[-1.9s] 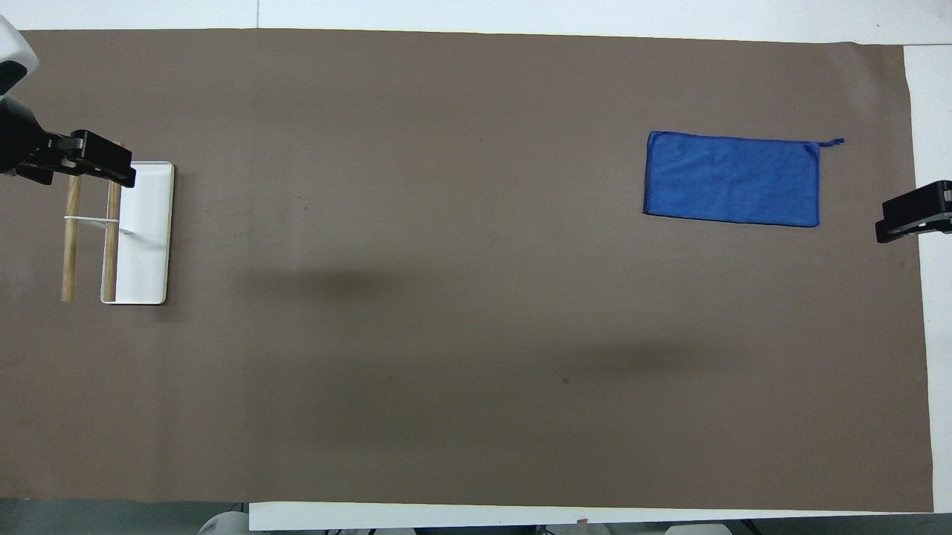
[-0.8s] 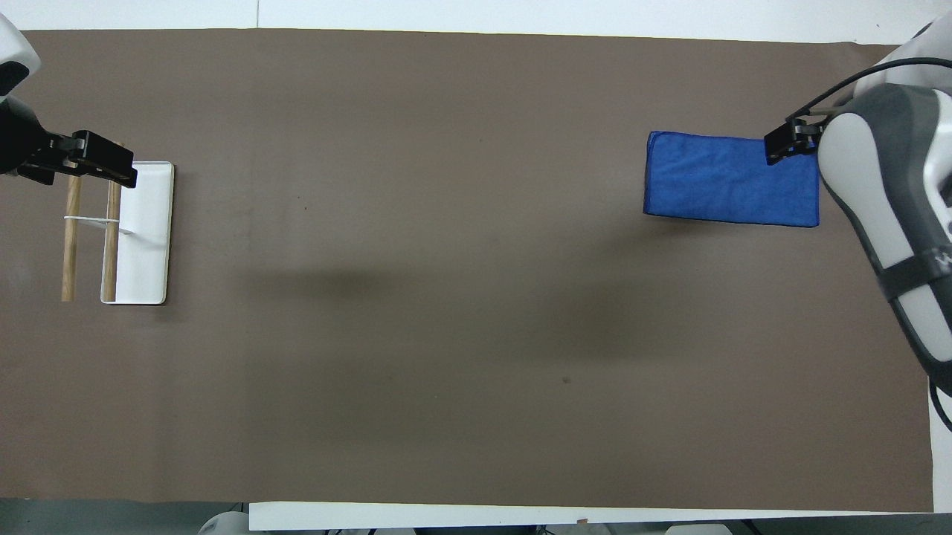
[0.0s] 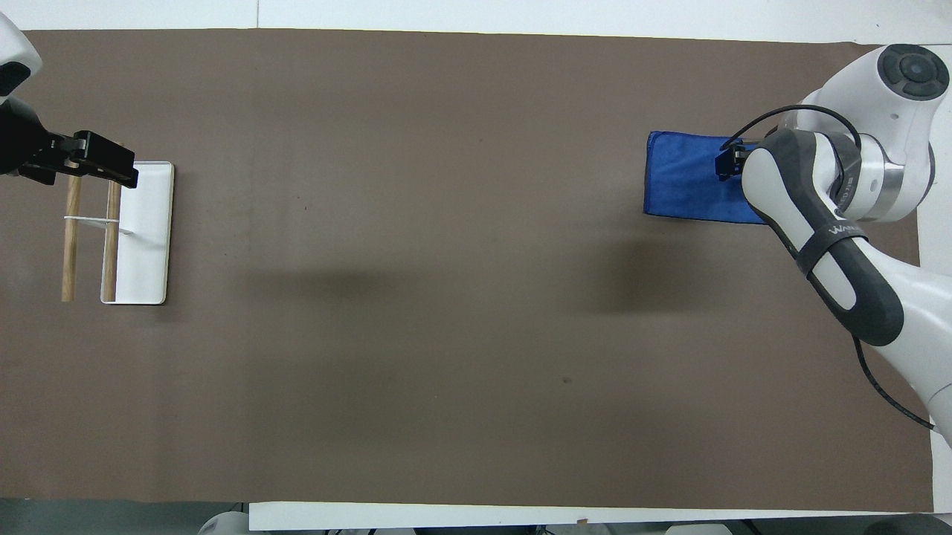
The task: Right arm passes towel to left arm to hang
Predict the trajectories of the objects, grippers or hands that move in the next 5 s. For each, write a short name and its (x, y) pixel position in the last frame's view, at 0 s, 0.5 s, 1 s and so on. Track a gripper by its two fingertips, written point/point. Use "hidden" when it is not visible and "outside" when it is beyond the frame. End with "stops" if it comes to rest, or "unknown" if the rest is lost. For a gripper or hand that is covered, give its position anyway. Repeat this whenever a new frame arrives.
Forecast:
blue towel: (732, 178) (732, 178) (730, 178) (725, 181) (715, 189) (641, 201) (539, 197) (468, 191) (415, 202) (383, 201) (387, 201)
robot's left gripper: (124, 179)/(45, 176) (125, 180)/(46, 177) (126, 181)/(47, 179) (127, 184)/(49, 181) (126, 184)/(51, 182) (135, 180)/(59, 177) (136, 155)/(58, 164) (205, 115)/(159, 177) (263, 96)/(239, 168) (340, 127)/(313, 195) (351, 125)/(329, 185)
robot's right gripper: (772, 175)/(722, 176) (764, 175)/(716, 176) (760, 180)/(713, 180) (738, 179)/(731, 179) (738, 179)/(734, 179) (664, 182)/(660, 180) (562, 173)/(560, 169) (492, 161)/(490, 157) (437, 178)/(435, 173) (402, 180)/(400, 175) (404, 177)/(403, 172)

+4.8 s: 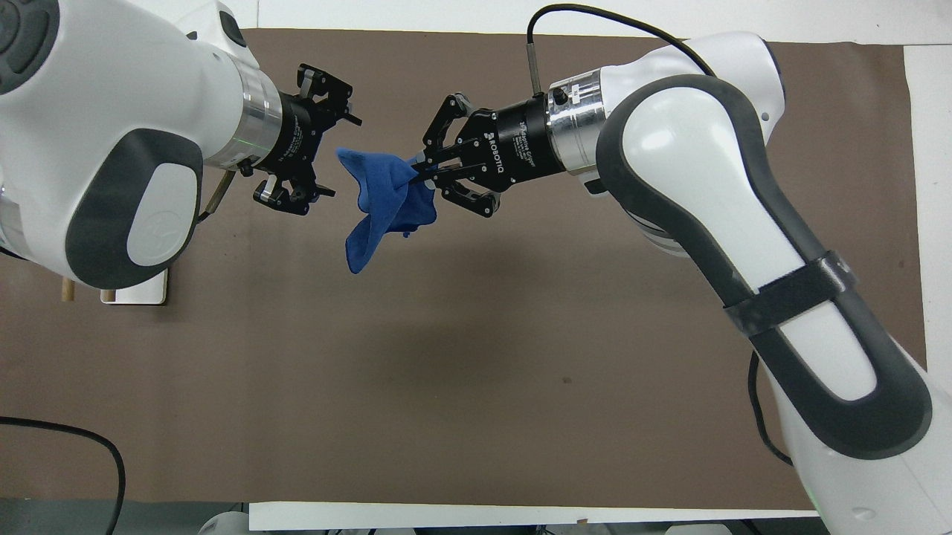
blue towel: (387, 201) (387, 201) (390, 199) (389, 194) (347, 176) (251, 161) (173, 166) (134, 191) (169, 214) (122, 187) (86, 174)
robot's left gripper: (349, 121)/(325, 186) (358, 133)/(341, 188) (360, 160)/(360, 163) (360, 159)/(360, 161) (345, 151)/(344, 153) (222, 125)/(221, 127) (72, 128)/(70, 130) (52, 169)/(50, 170) (111, 191)/(110, 192) (21, 152)/(19, 153) outside
robot's right gripper: (404, 178)/(402, 173) (404, 177)/(403, 172) (405, 174)/(404, 169) (408, 184)/(399, 158) (496, 191)/(449, 146) (670, 153)/(610, 139) (898, 181)/(811, 181) outside/(930, 220) outside/(907, 229) stops

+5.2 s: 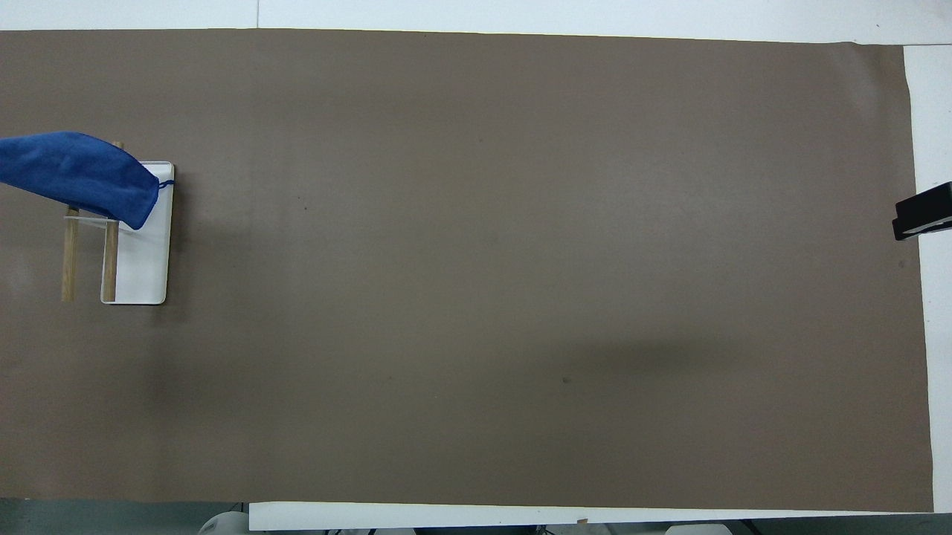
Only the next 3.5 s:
blue towel: (79, 172) (116, 180) stops
robot's left gripper: outside outside outside (60, 143)/outside (78, 168)/outside stops

